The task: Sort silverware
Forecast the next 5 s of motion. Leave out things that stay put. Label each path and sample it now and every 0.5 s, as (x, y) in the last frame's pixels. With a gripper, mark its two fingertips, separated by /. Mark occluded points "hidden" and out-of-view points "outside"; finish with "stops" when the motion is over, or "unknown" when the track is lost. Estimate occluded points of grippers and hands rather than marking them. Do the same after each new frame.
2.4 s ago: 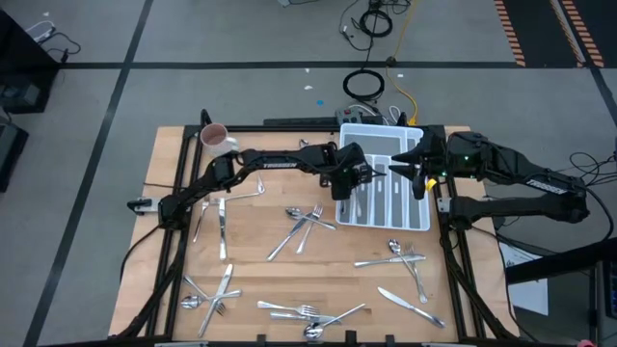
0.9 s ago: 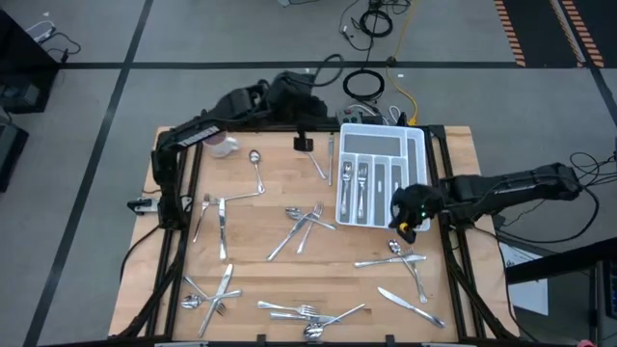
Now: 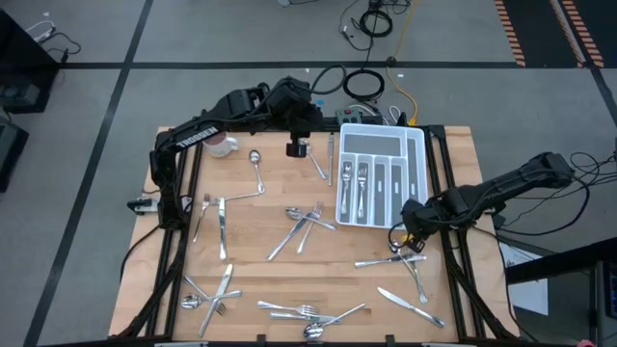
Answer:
robot's left gripper: (317, 119)/(317, 124) (317, 119)/(316, 125) (317, 119)/(316, 125) (317, 120)/(317, 125) (317, 117)/(317, 123) (315, 124)/(315, 129) (310, 154)/(309, 158) (295, 188)/(294, 193) (271, 163)/(271, 169) stops
robot's right gripper: (412, 234)/(412, 234) (412, 233)/(412, 233) (411, 227)/(411, 227) (411, 228)/(411, 228) (405, 235)/(405, 234) (384, 230)/(387, 225) (390, 225)/(393, 220) (390, 228)/(393, 223) (404, 261)/(409, 256) stops

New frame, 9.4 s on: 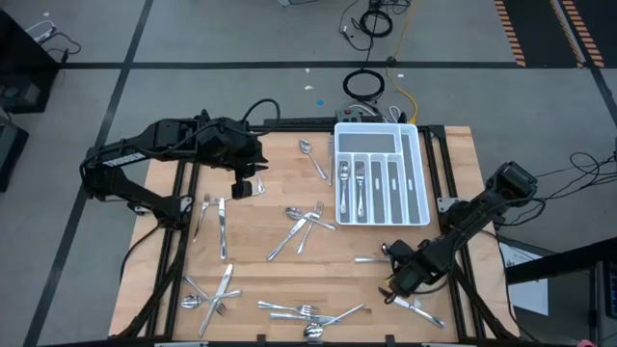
silver spoon: (398, 265) (400, 267) (400, 267) (395, 271) (380, 254) (356, 211) (346, 175) (343, 180) (344, 185) stops
robot's right gripper: (401, 274)/(407, 268) (404, 276)/(410, 270) (407, 274)/(409, 272) (403, 280)/(403, 280) (386, 269)/(386, 269) (359, 221)/(359, 221) (348, 181)/(348, 181) (342, 190)/(342, 190) (344, 194)/(344, 194) (342, 195)/(346, 194) (330, 193)/(334, 189)

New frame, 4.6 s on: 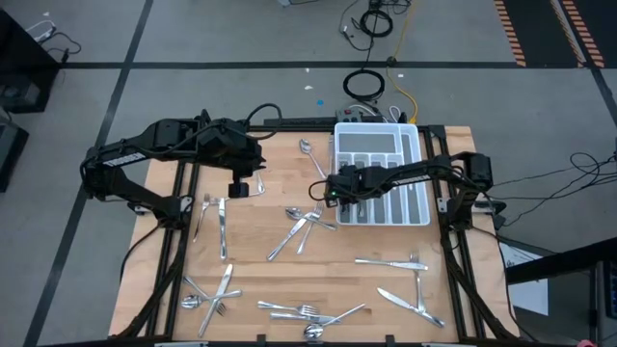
silver spoon: (334, 322) (334, 322) (334, 322) (334, 322) (334, 322) (334, 322) (334, 321) (334, 318) (332, 317) (329, 309) (322, 276)
robot's left gripper: (265, 161)/(265, 167) (267, 160)/(267, 166) (259, 181)/(258, 186) (251, 178)/(249, 184) (245, 175)/(244, 181) stops
robot's right gripper: (342, 195)/(346, 194) (338, 205)/(341, 200) (352, 272)/(350, 259) (330, 300)/(328, 287) (334, 317)/(330, 303) (336, 326)/(331, 312) (340, 321)/(337, 309) (342, 314)/(341, 313) (337, 318)/(337, 318) (335, 318)/(335, 318) (327, 286)/(327, 286)

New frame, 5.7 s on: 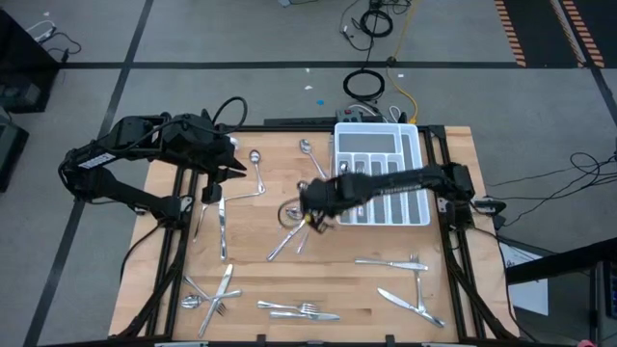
silver spoon: (317, 200) (334, 182) (344, 179) (346, 182) (345, 187) stops
robot's left gripper: (246, 170)/(245, 176) (246, 170)/(245, 176) (247, 168)/(247, 174) (247, 168)/(247, 174) (239, 172)/(240, 178) (227, 205)/(227, 211) (222, 244)/(223, 249) (211, 277)/(212, 282) (204, 292)/(204, 297) (204, 299)/(205, 304) (203, 302)/(203, 303)
robot's right gripper: (327, 205)/(327, 205) (336, 187)/(336, 187) (345, 185)/(345, 185) (345, 191)/(345, 191) (343, 192)/(349, 191) (336, 187)/(345, 181) (338, 192)/(347, 183) (339, 196)/(347, 187) stops

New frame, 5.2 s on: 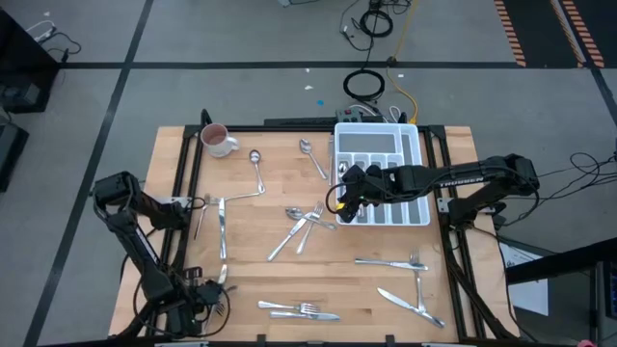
silver spoon: (208, 295) (229, 279) (254, 250) (287, 211) (324, 188) (343, 181) (344, 185) stops
robot's left gripper: (203, 305)/(203, 306) (214, 290)/(214, 290) (255, 254)/(254, 255) (281, 210)/(280, 210) (315, 185)/(315, 185) (344, 172)/(343, 172) (339, 175)/(338, 175) (335, 179)/(334, 179) (341, 179)/(338, 179) (344, 172)/(340, 173) (298, 168)/(298, 174)
robot's right gripper: (338, 199)/(347, 189) (339, 200)/(346, 189) (338, 222)/(341, 209) (343, 221)/(346, 208) (367, 204)/(371, 193) (389, 192)/(394, 183) (384, 194)/(389, 184) (383, 196)/(388, 184) (384, 196)/(388, 184) (387, 196)/(392, 184) (389, 176)/(396, 164)

